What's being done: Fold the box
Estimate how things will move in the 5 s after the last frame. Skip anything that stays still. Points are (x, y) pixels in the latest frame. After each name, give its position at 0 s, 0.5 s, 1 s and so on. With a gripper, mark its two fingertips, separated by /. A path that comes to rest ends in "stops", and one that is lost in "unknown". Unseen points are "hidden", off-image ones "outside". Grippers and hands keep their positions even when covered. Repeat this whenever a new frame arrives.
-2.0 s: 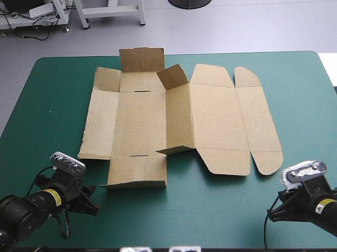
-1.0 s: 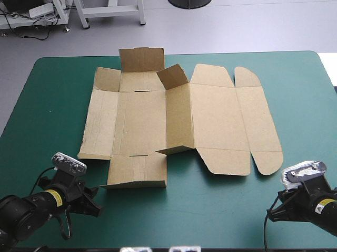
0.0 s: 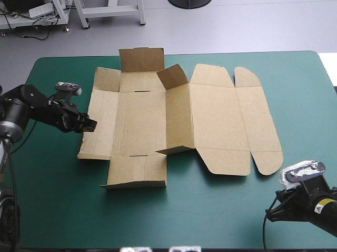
brown cardboard box: (180, 120) (180, 120) (180, 120) (192, 119) (197, 117) (199, 116) (192, 96) (185, 94) (169, 170) (174, 175) (176, 169)
left gripper: (93, 124)/(92, 129) (77, 120)/(72, 124) (89, 124)/(83, 128) (109, 131)/(104, 134) (121, 124)/(118, 127) (126, 124)/(124, 126) (119, 90)/(117, 92) (120, 70)/(118, 72) (140, 106)/(139, 102) (145, 114)/(144, 110) (148, 106)/(146, 102)
right gripper: (273, 209)/(278, 193) (273, 209)/(278, 192) (273, 210)/(278, 193) (273, 210)/(278, 193) (273, 210)/(278, 193) (273, 210)/(278, 193) (274, 208)/(279, 191) (279, 184)/(286, 154) (272, 161)/(279, 136) (269, 126)/(276, 103) (255, 91)/(264, 75)

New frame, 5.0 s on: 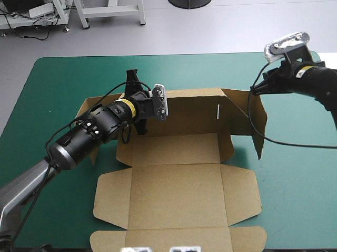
left gripper: (147, 106)/(146, 102) (149, 102)/(148, 98) (152, 105)/(150, 101) (152, 105)/(151, 101) (152, 105)/(151, 101) (153, 106)/(152, 101) (153, 106)/(152, 102) (156, 106)/(155, 102) (160, 106)/(158, 102) (161, 108)/(160, 104) (161, 110)/(160, 105)
right gripper: (256, 91)/(264, 75) (232, 91)/(244, 85) (234, 109)/(241, 101) (236, 121)/(237, 110) (233, 123)/(235, 115) (226, 125)/(231, 118) (219, 127)/(226, 120) (217, 123)/(225, 118) (216, 119)/(225, 116) (217, 119)/(224, 117) (221, 117)/(226, 116)

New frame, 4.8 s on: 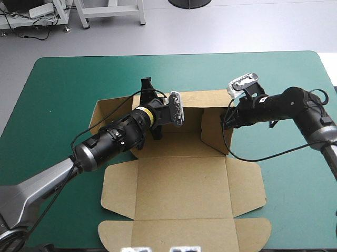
brown cardboard box: (181, 170) (182, 171) (185, 172) (188, 174) (191, 175) (192, 175) (198, 174) (202, 172) (203, 170) (205, 169) (203, 167)
left gripper: (161, 108)/(160, 104) (160, 112)/(159, 107) (155, 119)/(153, 113) (149, 130)/(145, 120) (142, 141)/(136, 128) (83, 113)/(79, 112) (49, 96)/(48, 102) (47, 94)/(46, 99) (51, 96)/(50, 101) (56, 98)/(55, 102) (58, 98)/(57, 102)
right gripper: (220, 118)/(225, 117) (221, 116)/(226, 116) (221, 115)/(226, 115) (221, 115)/(225, 115) (220, 115)/(224, 115) (221, 115)/(225, 115) (232, 115)/(236, 115) (232, 111)/(237, 110) (224, 105)/(229, 104) (215, 98)/(221, 97) (213, 99)/(219, 97)

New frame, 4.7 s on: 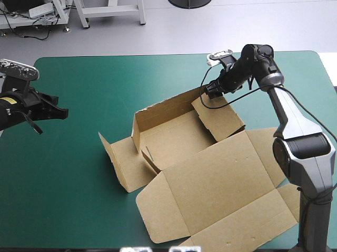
brown cardboard box: (205, 169) (201, 165) (197, 162) (192, 159) (213, 117) (206, 118) (208, 116) (200, 117) (203, 116) (199, 122) (191, 124)
left gripper: (57, 98)/(56, 102) (59, 98)/(58, 102) (60, 97)/(59, 101) (61, 97)/(60, 101) (58, 93)/(57, 97) (89, 94)/(89, 98) (113, 95)/(113, 98) (123, 87)/(123, 90) (133, 87)/(133, 90) (133, 87)/(133, 90) (130, 88)/(128, 92)
right gripper: (212, 96)/(219, 94) (213, 101)/(220, 99) (215, 106)/(221, 104) (217, 110)/(222, 109) (255, 73)/(260, 72) (251, 78)/(255, 77) (254, 75)/(259, 74) (245, 75)/(250, 74) (241, 75)/(246, 74) (228, 76)/(233, 75) (220, 79)/(225, 78)

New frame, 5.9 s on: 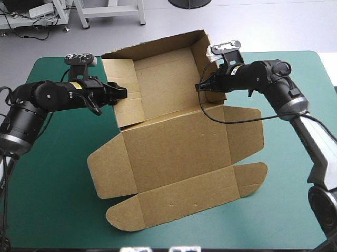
brown cardboard box: (176, 129) (177, 136) (176, 168) (172, 175) (172, 175) (172, 173) (173, 171) stops
left gripper: (125, 90)/(117, 97) (122, 98)/(110, 101) (128, 124)/(121, 124) (129, 130)/(122, 130) (131, 131)/(122, 130) (130, 124)/(118, 123) (129, 117)/(113, 117) (118, 102)/(101, 106) (83, 101)/(74, 117) (69, 143)/(62, 159) (61, 166)/(60, 183)
right gripper: (205, 85)/(210, 84) (207, 92)/(211, 91) (210, 125)/(215, 124) (207, 137)/(213, 136) (208, 136)/(214, 135) (209, 127)/(218, 124) (210, 118)/(222, 113) (211, 104)/(226, 99) (219, 101)/(232, 95) (220, 116)/(233, 109) (208, 120)/(222, 115)

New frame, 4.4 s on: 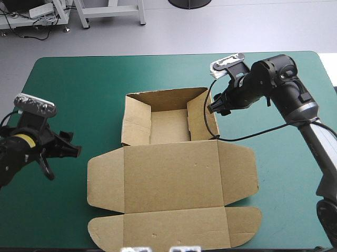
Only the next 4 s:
brown cardboard box: (173, 170) (173, 170) (174, 170) (204, 175) (261, 148) (275, 151) stops
left gripper: (72, 135)/(63, 151) (61, 165)/(60, 183) (60, 168)/(60, 185) (60, 174)/(60, 191) (60, 174)/(60, 191) (60, 174)/(60, 191) (59, 174)/(59, 191) (62, 171)/(62, 188) (65, 167)/(65, 185)
right gripper: (223, 114)/(236, 108) (210, 120)/(224, 115) (202, 121)/(214, 116) (214, 116)/(218, 114) (295, 98)/(300, 96) (305, 101)/(320, 100) (307, 70)/(327, 69) (292, 119)/(305, 108) (277, 170)/(282, 147)

